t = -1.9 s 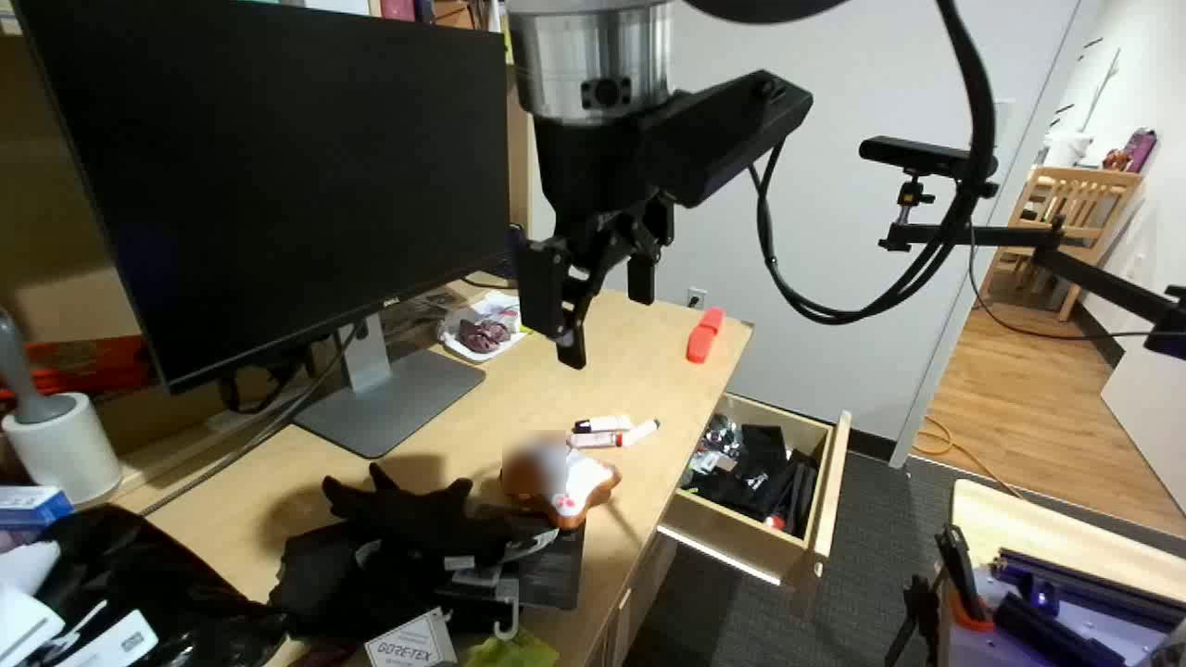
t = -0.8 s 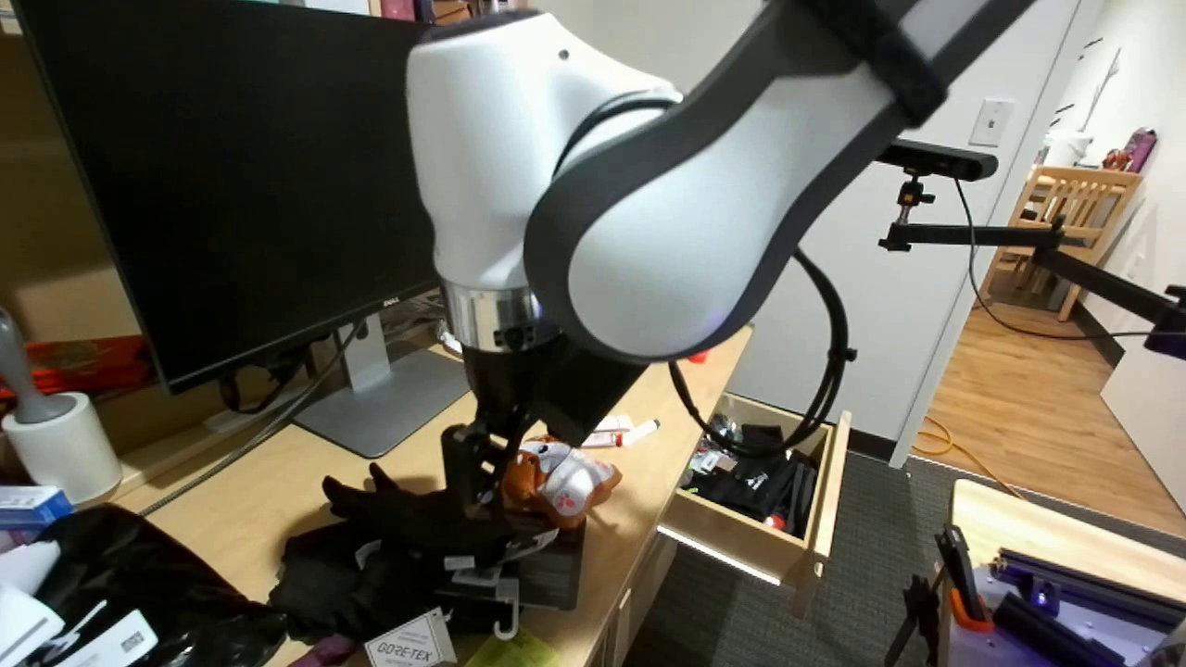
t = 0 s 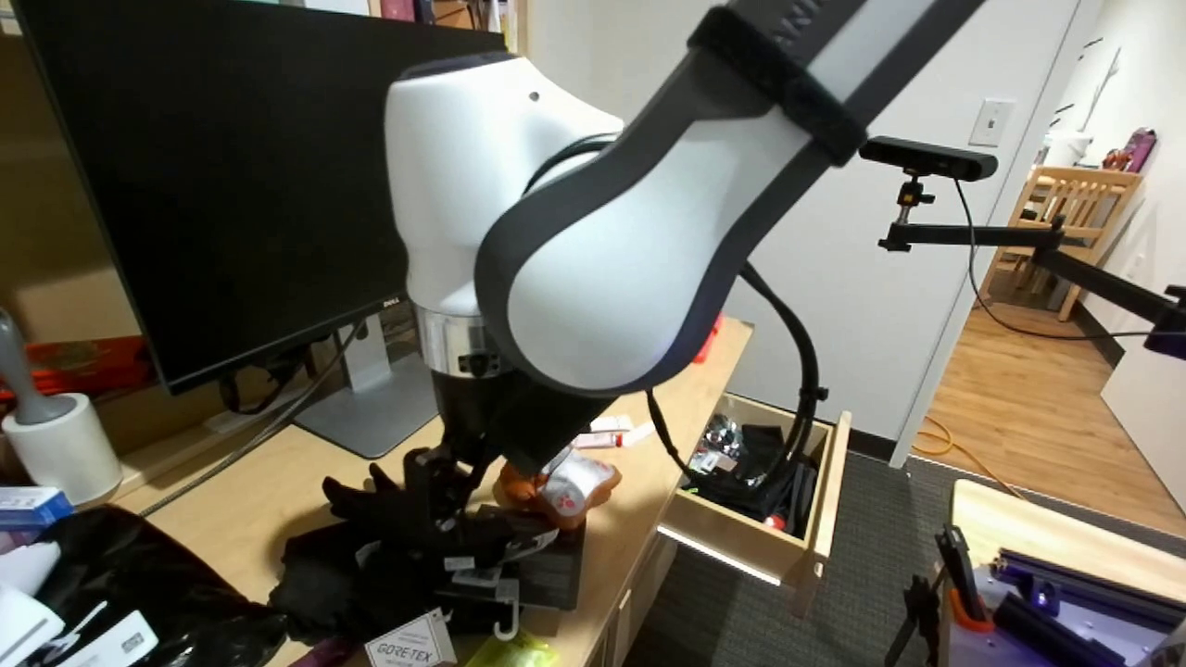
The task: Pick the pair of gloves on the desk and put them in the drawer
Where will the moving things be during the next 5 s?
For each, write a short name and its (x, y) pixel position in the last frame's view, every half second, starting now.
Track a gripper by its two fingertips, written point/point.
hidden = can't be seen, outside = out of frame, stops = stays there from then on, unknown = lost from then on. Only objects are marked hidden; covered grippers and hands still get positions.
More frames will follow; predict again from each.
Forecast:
pair of black gloves: (423, 563) (423, 563) (418, 566) (398, 561) (347, 539) (296, 516) (303, 442) (411, 337) (554, 279) (670, 303) (680, 344)
gripper: (531, 468)/(461, 530) (441, 500)/(360, 561) (424, 511)/(348, 566) (404, 537)/(349, 575) (374, 539)/(356, 551) (300, 477)/(289, 482) (301, 353)/(290, 356) (410, 257)/(400, 259) (563, 204)/(555, 206) (679, 239)/(672, 242) (689, 290)/(683, 293)

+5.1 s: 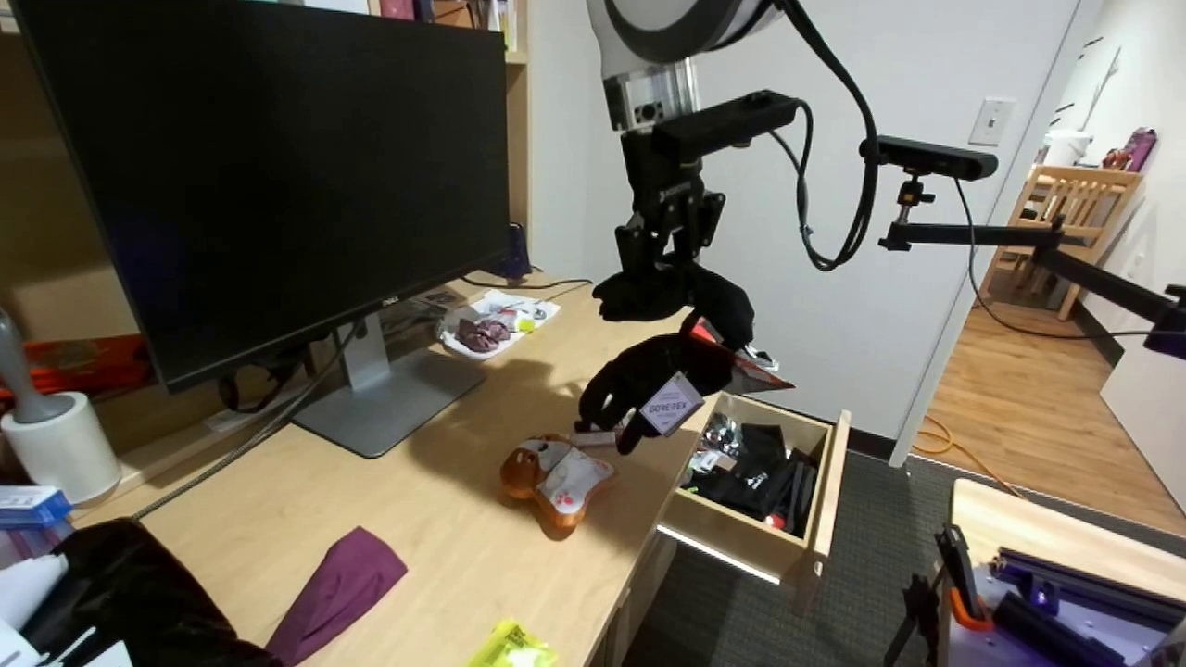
pair of black gloves: (678, 348) (694, 324) (736, 274) (715, 323) (729, 333) (745, 340) (762, 346) (796, 388) (802, 419) (813, 433) (808, 452)
gripper: (689, 290)/(683, 293) (698, 261)/(692, 264) (749, 232)/(742, 233) (733, 287)/(727, 287) (726, 323)/(720, 323) (729, 320)/(723, 320) (794, 312)/(789, 312) (835, 366)/(829, 366) (825, 390)/(819, 390) (852, 394)/(846, 393) (842, 415)/(836, 416)

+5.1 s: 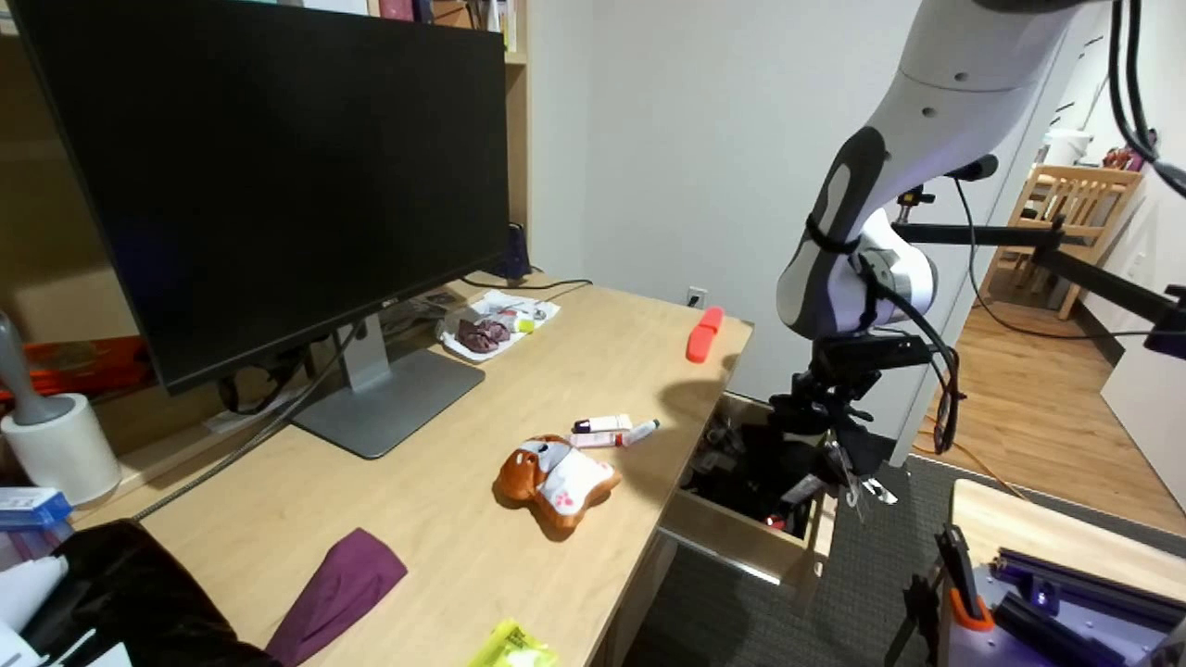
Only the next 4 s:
pair of black gloves: (804, 458) (787, 470) stops
gripper: (836, 419)/(831, 420) (794, 425)/(789, 426) (786, 432)/(780, 434) (794, 423)/(769, 434) (801, 399)/(760, 413) (779, 399)/(739, 420) (733, 391)/(699, 424) (725, 391)/(688, 424) (713, 402)/(679, 439)

